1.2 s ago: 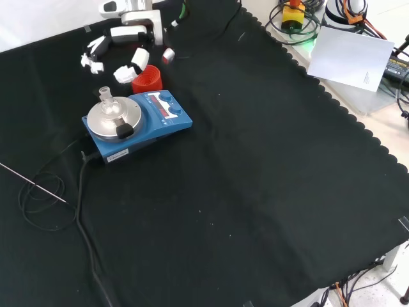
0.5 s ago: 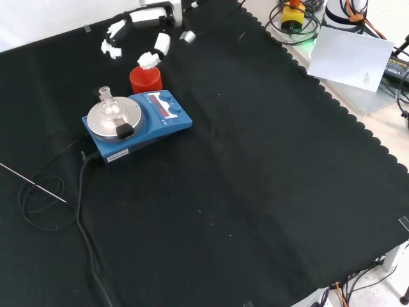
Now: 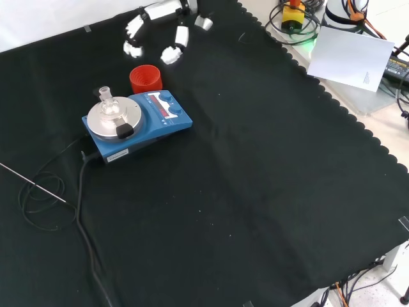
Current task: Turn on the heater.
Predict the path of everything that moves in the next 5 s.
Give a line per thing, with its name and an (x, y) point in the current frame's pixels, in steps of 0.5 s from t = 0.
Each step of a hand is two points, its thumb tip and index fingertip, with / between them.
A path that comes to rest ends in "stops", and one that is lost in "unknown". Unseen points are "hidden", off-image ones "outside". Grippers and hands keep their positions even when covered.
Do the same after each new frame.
white robot hand: (167, 58)/(128, 49) (188, 56)/(148, 55) (193, 58)/(155, 63) (196, 60)/(161, 71) (199, 64)/(166, 79) (203, 68)/(171, 88) (204, 72)/(173, 94) (203, 75)/(173, 98) (204, 78)/(175, 101) stops

